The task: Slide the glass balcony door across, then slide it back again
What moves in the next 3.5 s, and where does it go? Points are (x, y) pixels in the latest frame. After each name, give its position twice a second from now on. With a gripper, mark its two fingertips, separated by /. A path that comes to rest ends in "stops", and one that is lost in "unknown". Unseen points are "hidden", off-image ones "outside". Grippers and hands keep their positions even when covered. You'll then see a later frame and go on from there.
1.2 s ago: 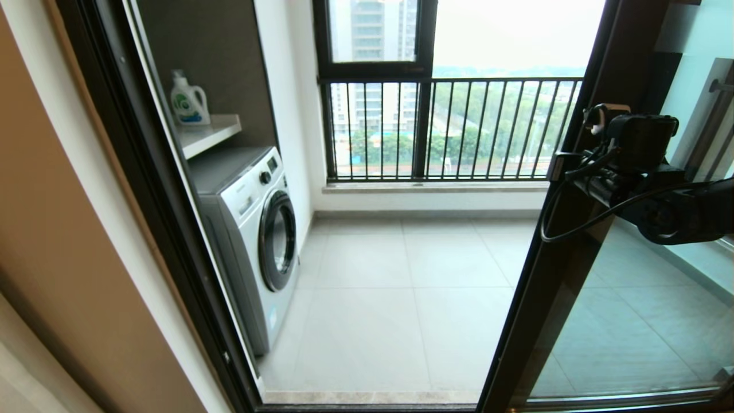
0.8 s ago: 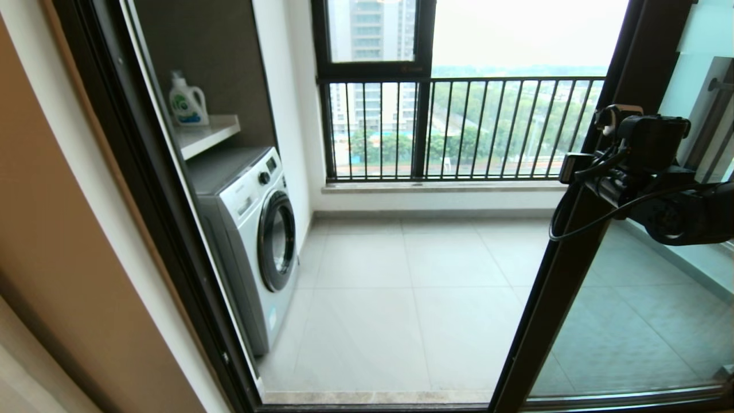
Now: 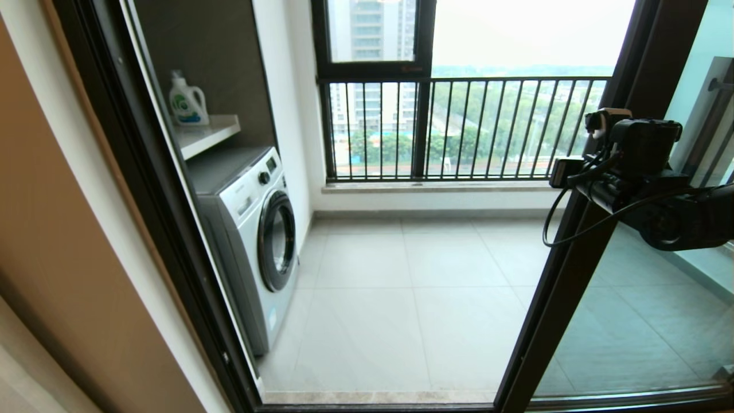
robot's right gripper: (554, 156)/(556, 156) (560, 173)/(562, 173) outside outside outside outside stops

